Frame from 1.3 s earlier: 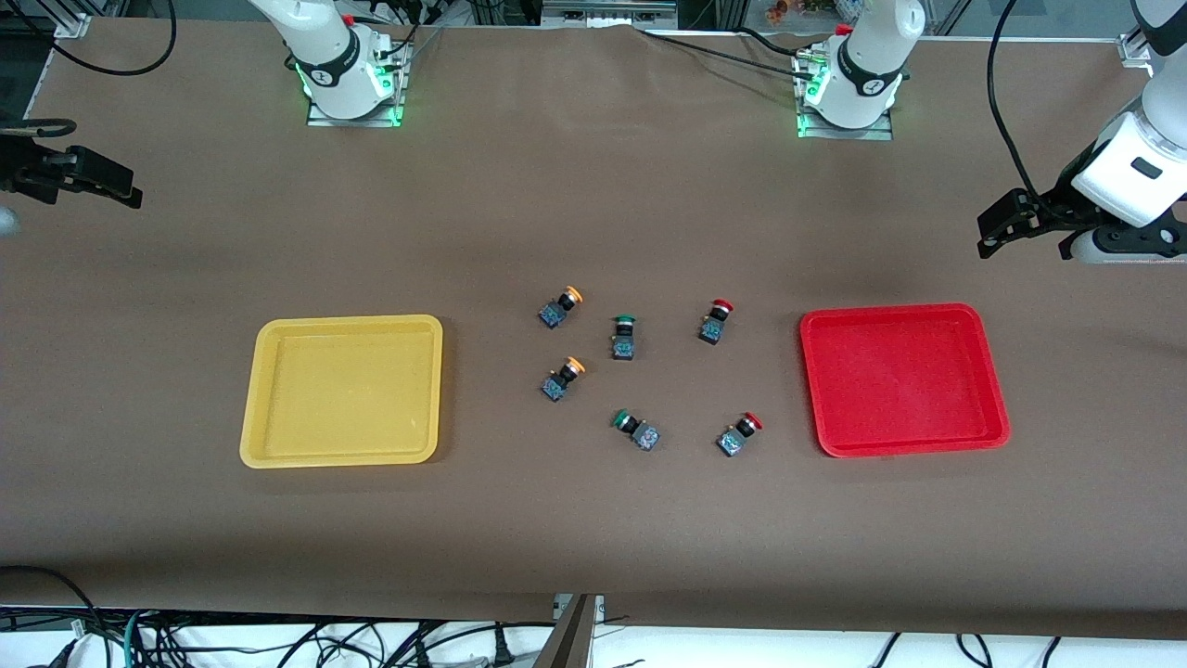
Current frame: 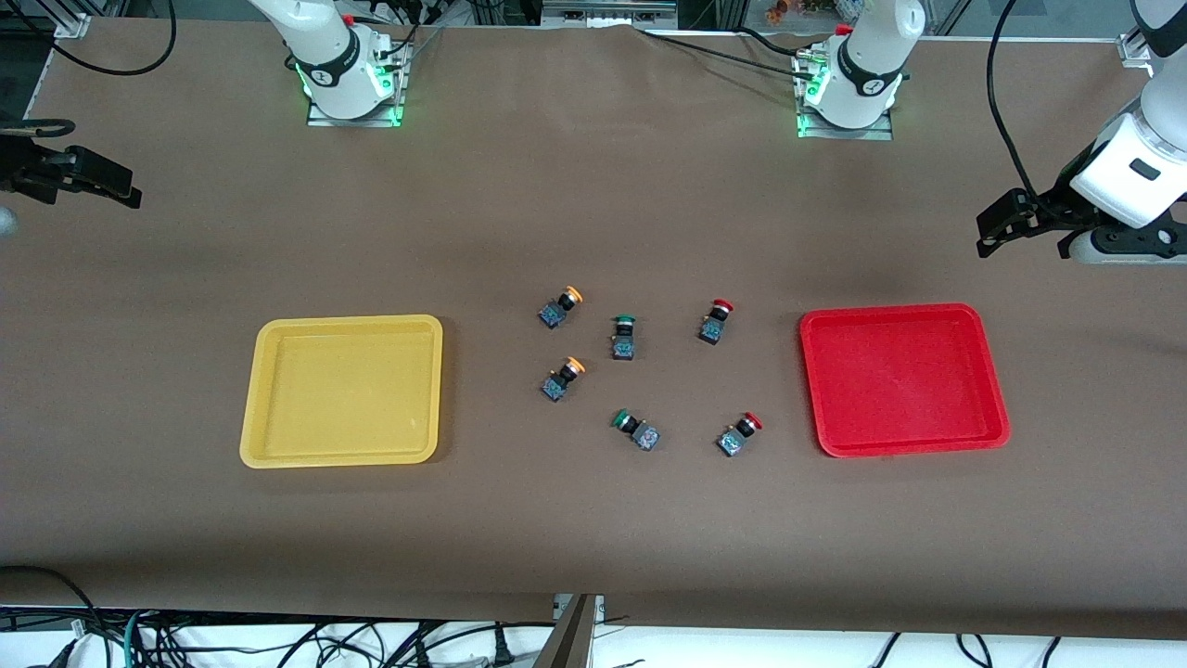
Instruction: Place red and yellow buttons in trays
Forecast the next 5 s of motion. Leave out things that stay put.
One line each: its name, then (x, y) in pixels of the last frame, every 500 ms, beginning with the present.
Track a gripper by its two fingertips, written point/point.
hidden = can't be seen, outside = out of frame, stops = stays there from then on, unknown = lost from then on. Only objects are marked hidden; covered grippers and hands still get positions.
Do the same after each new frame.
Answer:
robot's left gripper: (981, 251)/(1055, 251) (980, 249)/(1053, 249) (977, 246)/(1050, 246) (974, 242)/(1047, 242) (973, 242)/(1045, 242) (873, 246)/(939, 258) (767, 295)/(822, 315) (697, 328)/(742, 349) (689, 319)/(732, 342) (694, 309)/(734, 333) (707, 315)/(725, 326)
robot's right gripper: (59, 197)/(136, 201) (57, 197)/(134, 202) (57, 197)/(134, 202) (57, 198)/(134, 202) (73, 217)/(147, 221) (104, 260)/(174, 263) (193, 313)/(254, 321) (320, 341)/(373, 358) (402, 346)/(447, 373) (471, 353)/(507, 387) (504, 366)/(537, 398)

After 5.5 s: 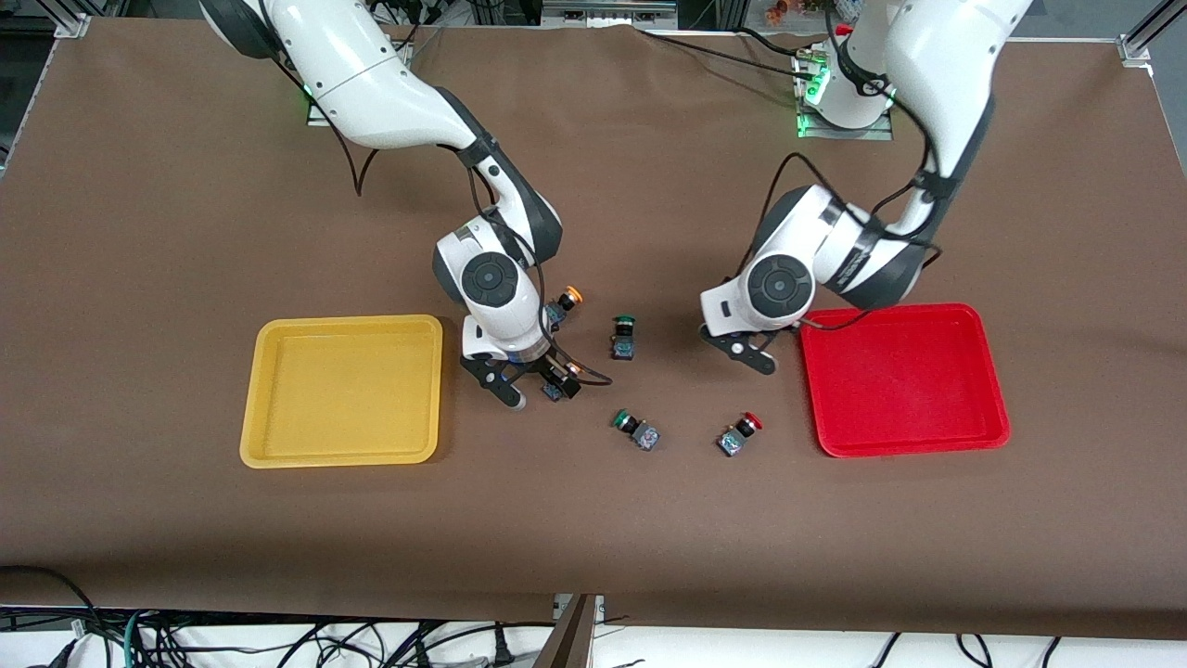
yellow push button: (562, 379) (561, 379) (550, 381) (490, 383) (367, 376) (312, 375) (312, 375) (312, 375) hidden (312, 375) (312, 375)
robot's left gripper: (747, 303)/(768, 315) (847, 321)/(869, 335) (898, 354)/(917, 371) (910, 368)/(925, 386) (913, 366)/(935, 391) (889, 369)/(925, 412) (811, 378)/(860, 410) (720, 420)/(768, 449) (712, 421)/(757, 449) (718, 419)/(760, 448) (731, 437)/(748, 451)
robot's right gripper: (529, 363)/(564, 392) (537, 370)/(570, 397) (544, 383)/(560, 396) (475, 393)/(494, 404) (337, 387)/(360, 391) (300, 385)/(322, 387) (291, 383)/(318, 385) (270, 373)/(322, 379) (390, 338)/(436, 361) (492, 312)/(528, 344) (527, 297)/(561, 329)

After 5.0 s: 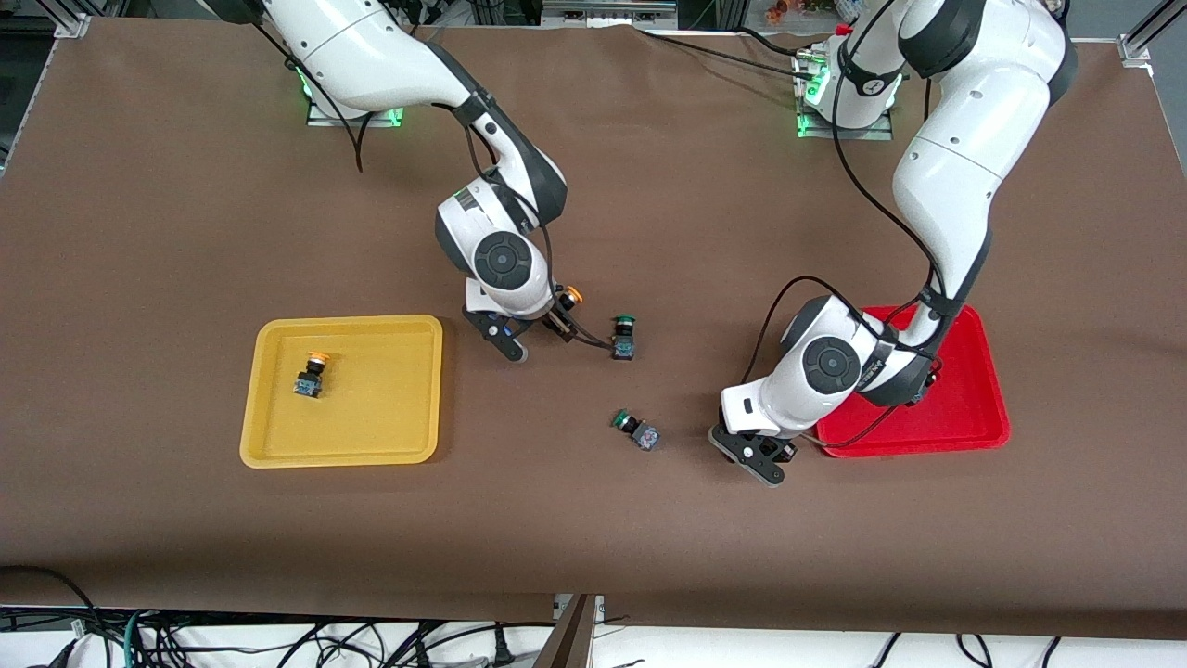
yellow push button: (560, 306) hidden (560, 312) (549, 326) (479, 345) (408, 364) (368, 376) stops
robot's left gripper: (730, 437)/(748, 450) (745, 436)/(764, 450) (818, 411)/(838, 427) (862, 380)/(880, 395) (861, 378)/(878, 392) (852, 374)/(891, 405) (863, 354)/(919, 385) (931, 328)/(1005, 354) (965, 296)/(1039, 303) (993, 259)/(1065, 258) (986, 260)/(1057, 258)
robot's right gripper: (526, 297)/(559, 330) (538, 293)/(571, 324) (546, 301)/(569, 323) (536, 323)/(551, 336) (416, 354)/(436, 364) (358, 369)/(380, 374) (353, 380)/(378, 384) (307, 381)/(358, 386) (199, 328)/(262, 327) (103, 268)/(177, 267) (57, 210)/(136, 212)

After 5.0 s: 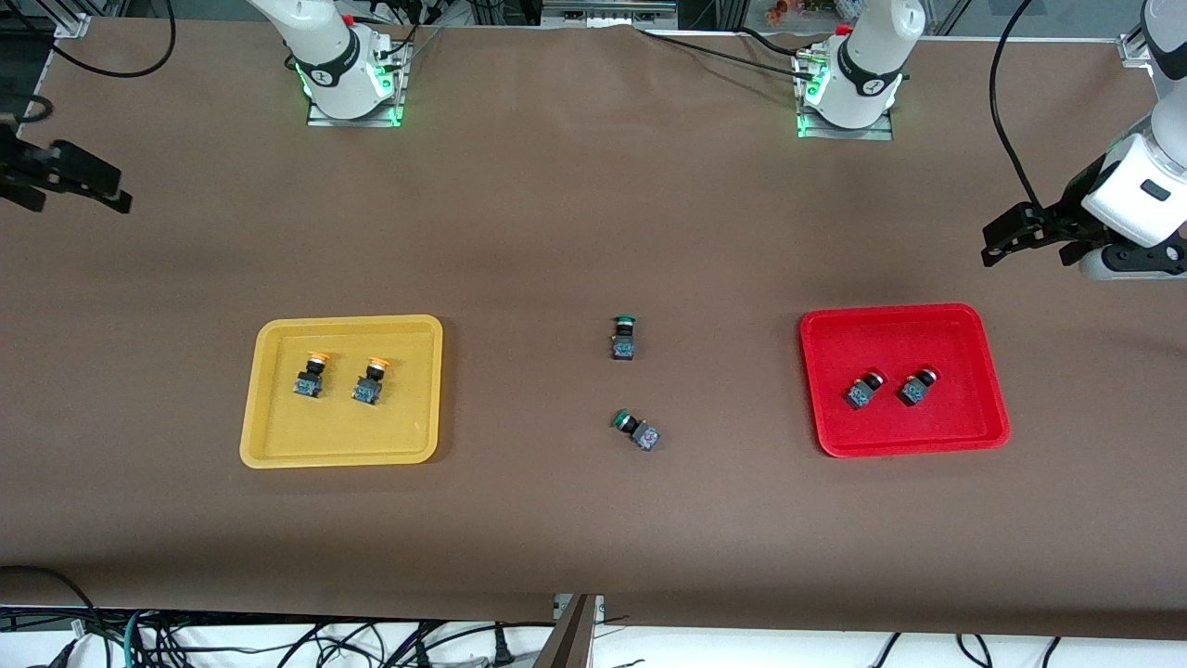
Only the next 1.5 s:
robot's right gripper: (50, 206)/(129, 208) (38, 179)/(117, 182) (48, 188)/(126, 191) (48, 189)/(126, 191)

